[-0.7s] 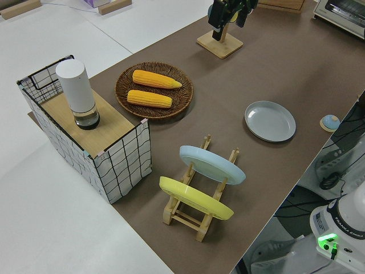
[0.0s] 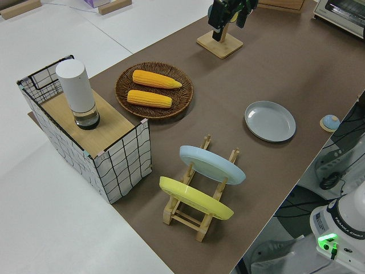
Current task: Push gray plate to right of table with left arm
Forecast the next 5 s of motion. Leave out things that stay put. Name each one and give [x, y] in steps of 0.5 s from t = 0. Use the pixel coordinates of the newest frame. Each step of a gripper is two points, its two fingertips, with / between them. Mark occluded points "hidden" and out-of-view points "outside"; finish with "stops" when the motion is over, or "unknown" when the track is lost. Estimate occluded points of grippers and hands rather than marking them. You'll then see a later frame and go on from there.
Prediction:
gray plate: [270, 122] [270, 122] [270, 122] [270, 122] [270, 122] [270, 122] [270, 122] [270, 122] [271, 120] [272, 112] [277, 102]
black robot gripper: [217, 39]/[240, 26] [221, 52]/[244, 38] [226, 65]/[247, 50] [231, 79]/[251, 63] [238, 104]/[257, 90] [244, 126]/[261, 112] [246, 129]/[259, 119] [247, 133]/[257, 126] [250, 134]/[256, 130] [256, 129]/[260, 125] [265, 120]/[267, 117]

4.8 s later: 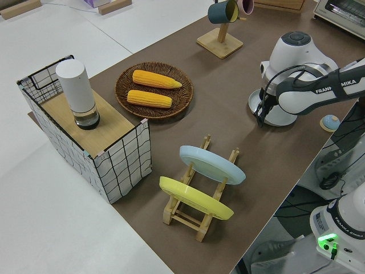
gray plate: [273, 107] [283, 95] [292, 83] [300, 71] [306, 63] [311, 55] stops
black robot gripper: [260, 126]/[262, 123] [271, 111]/[273, 109] [282, 97]/[284, 95] [293, 84]/[294, 82] [299, 75]/[301, 73] [305, 67]/[307, 64] [300, 69]/[306, 61] [295, 70]/[305, 58] [293, 69]/[304, 56] [272, 68]/[285, 55] [255, 68]/[270, 55]

